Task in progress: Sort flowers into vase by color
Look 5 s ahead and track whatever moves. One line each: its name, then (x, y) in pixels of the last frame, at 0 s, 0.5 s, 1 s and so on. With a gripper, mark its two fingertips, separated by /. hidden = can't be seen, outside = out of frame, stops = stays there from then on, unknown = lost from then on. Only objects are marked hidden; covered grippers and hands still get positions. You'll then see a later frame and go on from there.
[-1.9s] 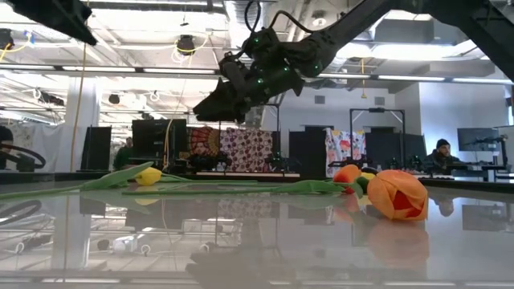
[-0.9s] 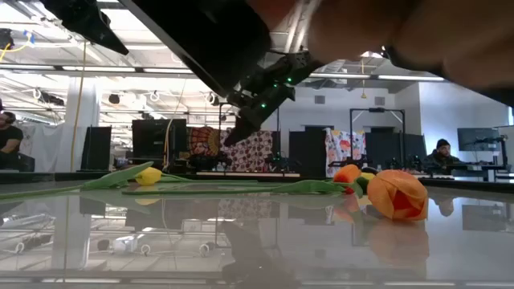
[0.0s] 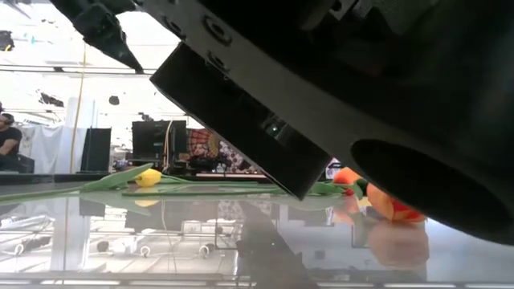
dark red tulip: (178, 179) (178, 179) (178, 179) (178, 179) (178, 179) (178, 179) (177, 179) (149, 127) (140, 108) (134, 110) (130, 113)
robot's left gripper: (143, 69)/(143, 67) (163, 99)/(166, 98) (205, 119)/(208, 117) (223, 161)/(226, 160) (210, 175)/(214, 175) (192, 183)/(195, 184) (181, 183)/(181, 183) (184, 112)/(184, 112) (173, 93)/(173, 93) (175, 108)/(175, 108) (167, 113)/(167, 112)
robot's right gripper: (240, 166)/(239, 167) (239, 159)/(239, 159) (257, 134)/(259, 135) (264, 122)/(263, 128) (260, 129)/(259, 134) (254, 126)/(252, 132) (255, 136)/(254, 140) (249, 145)/(248, 146) (231, 140)/(229, 140) (213, 122)/(207, 116) (206, 111)/(198, 99)

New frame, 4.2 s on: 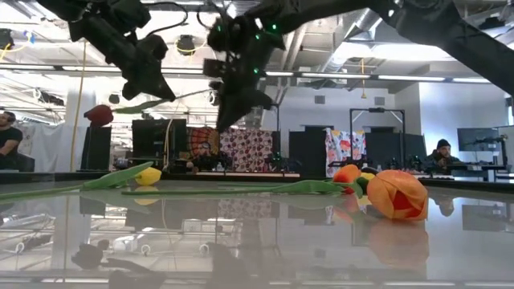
dark red tulip: (137, 108) (133, 111) (128, 114) (124, 117) (138, 104) (185, 20) (195, 24) (200, 27) stops
robot's left gripper: (174, 101)/(174, 101) (173, 110)/(173, 110) (169, 110)/(169, 110) (169, 111)/(169, 111) (167, 106)/(168, 102) (174, 82)/(175, 79) (187, 50)/(185, 45) (185, 18)/(182, 14) outside outside outside
robot's right gripper: (220, 133)/(217, 131) (210, 118)/(201, 107) (209, 113)/(201, 101) (210, 114)/(207, 109) (217, 126)/(217, 126) (244, 55)/(243, 55) (225, 4)/(225, 4) (182, 7)/(182, 7) (179, 16)/(179, 16) (181, 20)/(180, 20) (181, 23)/(180, 24)

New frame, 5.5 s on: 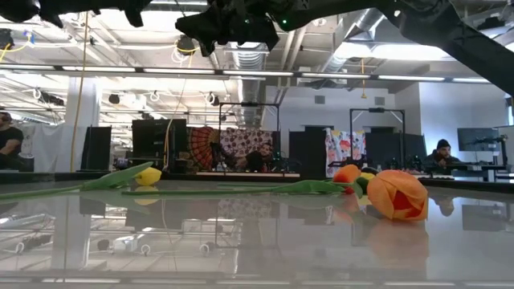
robot's right gripper: (180, 18)/(177, 22) (235, 26)/(230, 41) (241, 21)/(231, 37) (226, 14)/(216, 30) outside/(194, 16) (182, 6)/(179, 26) (180, 3)/(175, 22) stops

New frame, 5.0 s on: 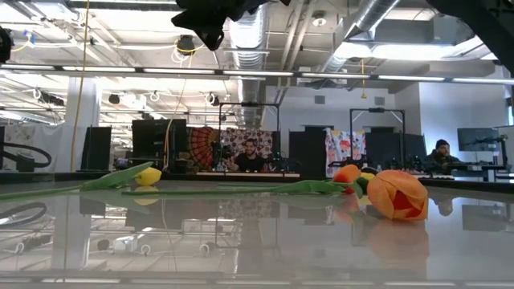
orange tulip: (390, 193) (390, 193) (390, 193) (390, 193) (390, 193) (390, 193) (390, 193) (390, 193) (390, 193) (390, 193) (374, 193)
robot's left gripper: outside outside outside outside outside outside (101, 9)/(96, 6) outside (151, 26)/(151, 26) (175, 32)/(175, 31) (173, 46)/(175, 43)
robot's right gripper: (181, 2)/(176, 21) (180, 2)/(175, 21) (181, 3)/(176, 22) (181, 3)/(176, 22) (185, 7)/(181, 27) (246, 45)/(241, 64) (273, 114)/(273, 129) (291, 147)/(294, 157) (335, 149)/(336, 155) (345, 116)/(340, 117) (364, 141)/(340, 144)

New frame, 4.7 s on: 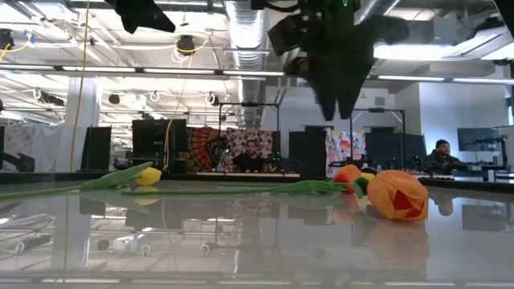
orange tulip: (390, 193) (364, 193) (339, 193) hidden hidden hidden hidden hidden hidden hidden hidden
red-orange tulip: (289, 187) (298, 187) (307, 186) (448, 188) stops
robot's left gripper: (175, 32)/(175, 31) (171, 44)/(174, 40) (172, 46)/(174, 42) (175, 51)/(177, 45) (172, 58)/(174, 53) (173, 55)/(176, 50) (175, 51)/(178, 46) (176, 50)/(178, 45) (176, 51)/(178, 46) stops
robot's right gripper: (351, 117)/(338, 119) (365, 160)/(340, 162) (362, 191)/(353, 192) (419, 30)/(418, 31) outside outside outside outside outside outside outside

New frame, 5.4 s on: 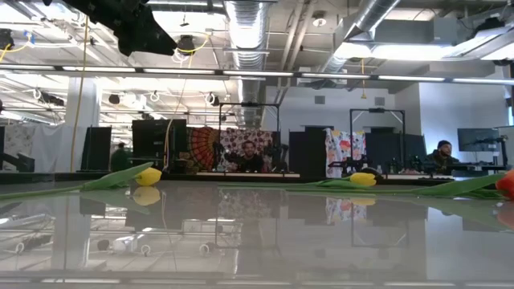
red-orange tulip: (451, 188) (451, 188) (451, 188) (451, 188) (454, 187) (451, 165) (389, 65) hidden hidden (399, 8) (359, 18)
robot's left gripper: (174, 53)/(177, 48) (168, 63)/(170, 58) (166, 65)/(168, 60) (166, 66)/(167, 60) (165, 67)/(166, 61) (164, 67)/(166, 61) (163, 68)/(167, 61) (166, 47)/(171, 39) outside outside (291, 2)/outside
robot's right gripper: outside (387, 4)/(396, 16) (384, 109)/(386, 114) (391, 171)/(391, 172) (410, 205)/(406, 203) (404, 175)/(404, 175) (374, 67)/(374, 67) outside outside outside (329, 19)/(329, 18)

